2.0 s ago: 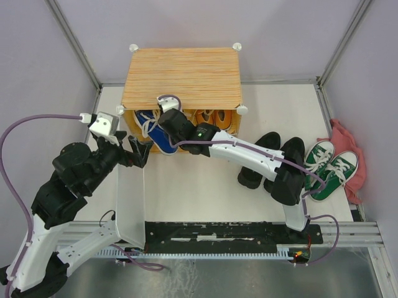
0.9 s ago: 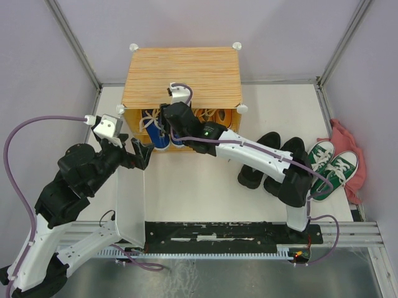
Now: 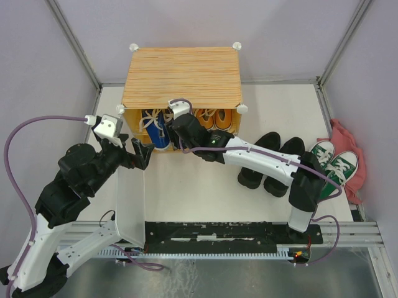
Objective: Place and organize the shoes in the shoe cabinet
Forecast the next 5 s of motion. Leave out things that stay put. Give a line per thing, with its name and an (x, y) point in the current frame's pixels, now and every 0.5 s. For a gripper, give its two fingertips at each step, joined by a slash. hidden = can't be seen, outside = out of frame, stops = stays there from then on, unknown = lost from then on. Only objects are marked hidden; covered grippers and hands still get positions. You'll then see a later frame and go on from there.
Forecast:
blue sneaker: (155, 127) (155, 127) (155, 127) (155, 127) (155, 127) (155, 127) (155, 127) (155, 126) (153, 123) (153, 117) (154, 113)
blue sneaker: (175, 125) (175, 124) (177, 120) (179, 114) stops
robot's right gripper: (172, 137)/(185, 131) (179, 135)/(179, 135) (179, 124)/(179, 124) (178, 119)/(179, 119) (175, 122)/(188, 117) (161, 139)/(176, 127) (158, 149)/(171, 137) (156, 141)/(166, 133) (160, 133)/(161, 133) (156, 122)/(156, 122) (153, 116)/(154, 116)

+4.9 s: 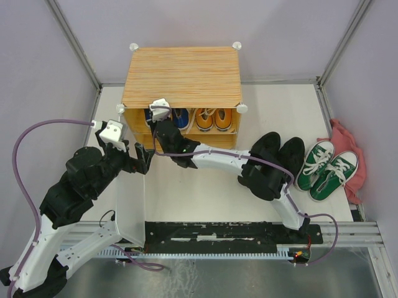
black shoe: (259, 160) (259, 160) (259, 160) (259, 160) (259, 160) (255, 159) (225, 162) (196, 164) (175, 162) (166, 151) (161, 144)
robot's right gripper: (153, 116)/(154, 116) (144, 120)/(158, 116) (173, 142)/(191, 135) (232, 165)/(253, 163) (243, 171)/(259, 171) (250, 175)/(251, 175) (232, 198)/(233, 198) (194, 194)/(195, 193) (171, 176)/(172, 176) (167, 163)/(168, 162) (162, 155)/(163, 154)

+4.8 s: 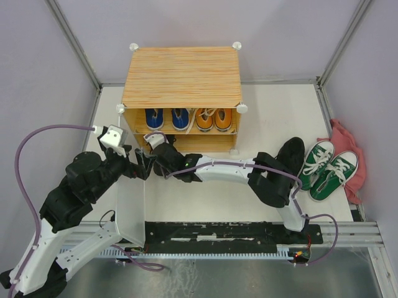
blue sneaker: (154, 112) (152, 109) (152, 107) (152, 107) (151, 107) (151, 105) stops
blue sneaker: (180, 112) (178, 110) (177, 109) (177, 109) (177, 108) stops
black shoe: (162, 146) (159, 141) (157, 138) (158, 138) (158, 138) (157, 136) (156, 135) (155, 132) (155, 128) (154, 124) (154, 124)
robot's right gripper: (163, 158)/(164, 158) (157, 150)/(157, 149) (153, 147)/(164, 142) (150, 149)/(168, 144) (152, 158)/(169, 153) (158, 151)/(159, 151) (155, 148)/(156, 148) (157, 145)/(158, 144) (155, 134)/(156, 134) (153, 126)/(154, 125) (144, 127)/(155, 126)

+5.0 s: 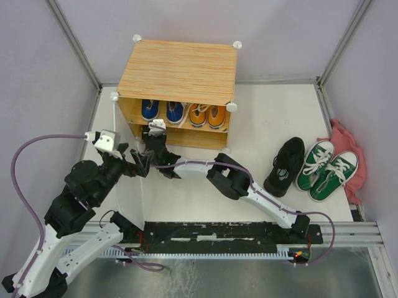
black shoe: (285, 166) (285, 166) (285, 166) (285, 166) (285, 166) (285, 167) (262, 173) (232, 180) (227, 180) (227, 180) (215, 183)
robot's left gripper: (130, 143)/(154, 150) (130, 143)/(154, 150) (132, 143)/(155, 150) (137, 142)/(160, 149) (140, 140)/(163, 148) (141, 142)/(163, 150) (140, 147)/(162, 155) (139, 148)/(162, 155) (140, 149)/(163, 156) stops
robot's right gripper: (144, 128)/(156, 127) (147, 146)/(167, 142) (212, 154)/(236, 155) (269, 174)/(293, 183) (272, 178)/(291, 188) (279, 182)/(279, 182) (246, 196)/(247, 196) (217, 208)/(237, 203) (221, 205)/(242, 201) (224, 203)/(240, 200) (219, 209)/(220, 208)

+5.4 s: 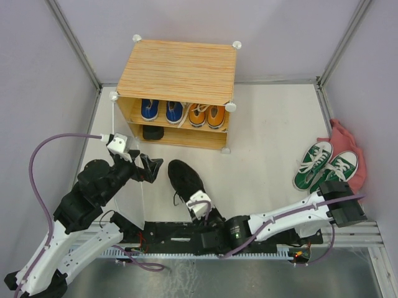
black shoe: (192, 189) (189, 163) (187, 141) (181, 132) (177, 128) stops
robot's right gripper: (201, 209)/(202, 209) (198, 175)/(199, 174) (188, 155)/(189, 155) (181, 139)/(181, 139) (178, 130)/(179, 130) (173, 129)/(174, 129) (166, 130)/(180, 130) (173, 150)/(191, 148) (248, 149)/(272, 154) (298, 165)/(319, 179) (302, 180)/(317, 196)

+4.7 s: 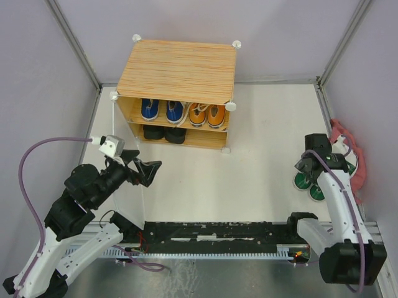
green sneaker: (313, 166) (313, 166) (295, 167) (256, 171) (239, 173) (239, 173) (240, 174) (236, 177) (209, 181) (192, 176) (189, 164)
green sneaker: (334, 176) (334, 176) (316, 173) (279, 174) (262, 173) (262, 172) (262, 173) (258, 176) (228, 172) (211, 165) (210, 157)
robot's right gripper: (304, 171)/(323, 188) (303, 182)/(314, 194) (290, 182)/(291, 182) (255, 191)/(257, 191) (248, 184)/(261, 186) (244, 181)/(257, 183) (242, 185)/(256, 187) (247, 195)/(247, 195) (212, 208)/(212, 208) (204, 179)/(204, 179) (203, 168)/(203, 168)

